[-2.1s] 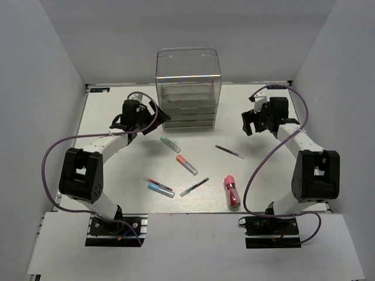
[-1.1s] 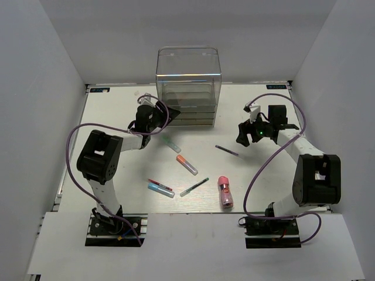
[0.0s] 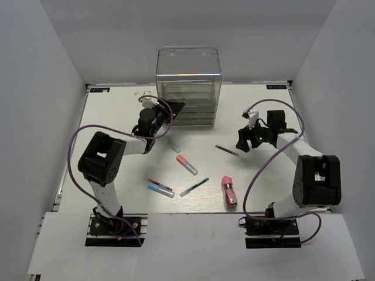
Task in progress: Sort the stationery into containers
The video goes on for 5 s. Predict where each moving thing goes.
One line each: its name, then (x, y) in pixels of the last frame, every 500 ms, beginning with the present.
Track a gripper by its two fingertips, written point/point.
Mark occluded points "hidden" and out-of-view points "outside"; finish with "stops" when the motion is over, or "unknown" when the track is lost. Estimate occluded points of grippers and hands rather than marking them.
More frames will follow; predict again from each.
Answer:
robot's left gripper: (179, 107)/(183, 103) (182, 104)/(183, 103) (182, 106)/(183, 105) (181, 105)/(182, 104) (181, 102)/(182, 102) (181, 100)/(182, 99) (181, 99)/(182, 98) (180, 98)/(181, 97) (178, 96)/(178, 96) (178, 97)/(178, 97) (176, 103)/(178, 101)
robot's right gripper: (237, 146)/(246, 138) (237, 146)/(246, 138) (235, 150)/(242, 141) (227, 159)/(233, 146) (224, 154)/(226, 152) (222, 162)/(229, 154) (223, 173)/(232, 166) (221, 181)/(231, 175) (222, 184)/(232, 178) (222, 187)/(232, 182) (222, 188)/(229, 184)

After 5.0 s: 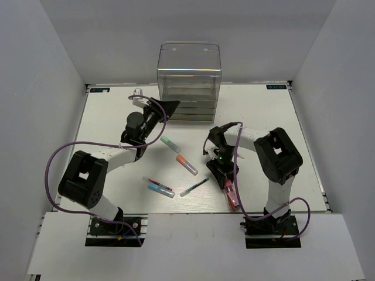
pink-capped tube: (231, 194) (221, 169) (225, 162) (225, 158) (223, 150) (218, 132) (212, 119) (209, 103) (206, 97) (204, 94) (203, 91)
robot's left gripper: (176, 103)/(178, 101) (179, 108)/(181, 105) (185, 101)/(186, 98) (185, 98)/(185, 98) (182, 99)/(183, 98) (182, 96)/(182, 96) (183, 93)/(183, 93) (183, 91)/(183, 91) stops
robot's right gripper: (222, 188)/(230, 184) (213, 162)/(219, 157) (217, 154)/(223, 150) (219, 150)/(225, 146) (218, 142)/(224, 137) (213, 125)/(218, 118) (209, 119)/(213, 109) (204, 107)/(208, 98) (202, 100)/(205, 92) (200, 102)/(203, 94) (198, 98)/(200, 90)

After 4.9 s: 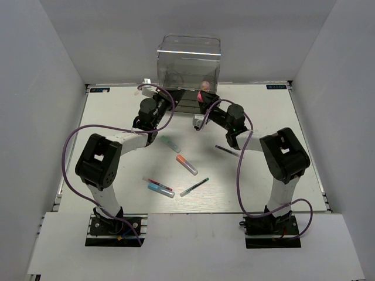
pink-capped tube: (203, 91) (202, 87) (201, 82) (201, 83) (198, 82) (194, 79) stops
robot's left gripper: (183, 89)/(183, 89) (184, 87)/(184, 87) (184, 87)/(184, 87) (184, 85)/(184, 85) (184, 85)/(184, 85) (184, 85)/(184, 85) (181, 105)/(182, 104) (167, 106)/(173, 100) (178, 107)/(182, 103) (183, 97)/(187, 93) (184, 97)/(187, 94)
robot's right gripper: (199, 99)/(201, 91) (197, 93)/(200, 85) (195, 87)/(198, 80) (194, 88)/(199, 78) (194, 96)/(201, 84) (197, 105)/(203, 92) (210, 111)/(218, 101) (223, 121)/(223, 121) (226, 124)/(226, 124) stops

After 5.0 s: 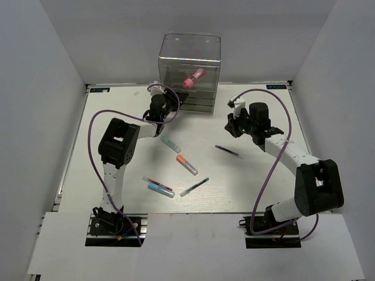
robot's left gripper: (184, 97)/(187, 94) (183, 102)/(187, 98) (184, 100)/(187, 96) (183, 103)/(183, 103) (184, 98)/(185, 96) (186, 94)/(189, 89) (186, 99)/(188, 96) (185, 101)/(188, 95) (186, 96)/(187, 94) (186, 97)/(186, 96) (184, 106)/(185, 105)
robot's right gripper: (225, 127)/(226, 127) (225, 129)/(226, 128) (225, 131)/(226, 130) (222, 134)/(225, 131) (218, 146)/(223, 139) (219, 149)/(223, 142) (219, 149)/(223, 142) (220, 151)/(224, 145) (220, 151)/(224, 145) (218, 154)/(225, 143) (216, 164)/(218, 150)

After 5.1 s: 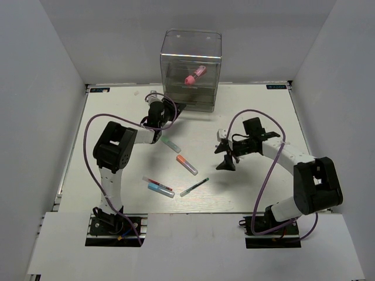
green pen: (195, 187) (195, 187) (195, 187) (196, 176) (199, 131) (190, 99) (193, 97) (192, 100) stops
robot's left gripper: (184, 107)/(185, 105) (175, 118)/(181, 111) (155, 133)/(166, 122) (148, 145)/(161, 133) (149, 146)/(162, 134) (148, 142)/(160, 131) (148, 142)/(161, 131) (145, 148)/(157, 136) (140, 170)/(150, 156) (141, 180)/(149, 169) (146, 180)/(150, 175)
robot's right gripper: (215, 168)/(214, 153) (210, 187)/(203, 176) (202, 183)/(199, 179) (205, 174)/(205, 174) (203, 125)/(203, 124) (197, 100)/(197, 99) (199, 98)/(200, 94) (203, 106)/(203, 104) (221, 145)/(226, 138) (223, 145)/(228, 138) (224, 143)/(229, 136)

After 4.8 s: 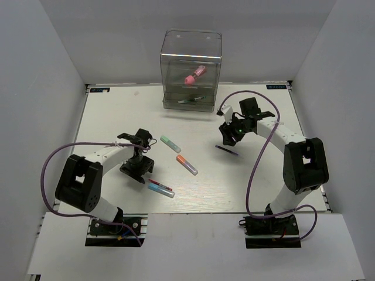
red pen: (158, 184) (160, 178) (176, 127) (182, 108) (185, 95) (187, 94) stops
purple pen: (229, 152) (229, 152) (229, 152) (229, 152) (229, 152) (229, 152) (229, 152) (228, 148) (213, 114) (202, 104) (196, 100)
robot's left gripper: (143, 183)/(150, 173) (148, 177)/(150, 175) (165, 124)/(166, 122) (174, 104)/(174, 102) (175, 97)/(176, 95) (176, 96)/(176, 89) (176, 97)/(179, 87) (166, 112)/(176, 100) (157, 144)/(169, 134) (156, 149)/(168, 138) (155, 152)/(167, 142)
robot's right gripper: (223, 143)/(229, 136) (225, 143)/(230, 136) (225, 147)/(234, 136) (226, 147)/(235, 136) (227, 151)/(236, 140) (227, 151)/(236, 140) (226, 155)/(233, 142) (229, 150)/(229, 150) (212, 114)/(212, 114) (195, 104)/(195, 104) (193, 97)/(193, 97)

